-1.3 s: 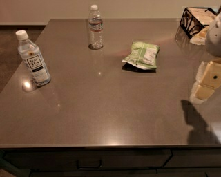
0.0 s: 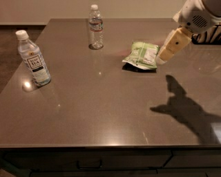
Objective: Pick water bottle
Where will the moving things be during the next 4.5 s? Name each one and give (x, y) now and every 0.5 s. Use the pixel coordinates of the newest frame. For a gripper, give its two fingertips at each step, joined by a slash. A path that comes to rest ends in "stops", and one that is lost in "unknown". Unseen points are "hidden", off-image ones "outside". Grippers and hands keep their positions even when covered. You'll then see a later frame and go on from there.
clear water bottle with red-striped label: (96, 28) (96, 28) (96, 28) (96, 28) (96, 28) (96, 28) (96, 28) (95, 27) (94, 22) (90, 17)
robot gripper: (159, 62)/(167, 43) (135, 47)/(148, 30) (116, 39)/(133, 22) (103, 37)/(119, 21) (93, 36)/(109, 20) (84, 37)/(102, 21) (82, 36)/(98, 22) (88, 29)/(97, 22) (88, 23)/(95, 17) (84, 18)/(92, 12)

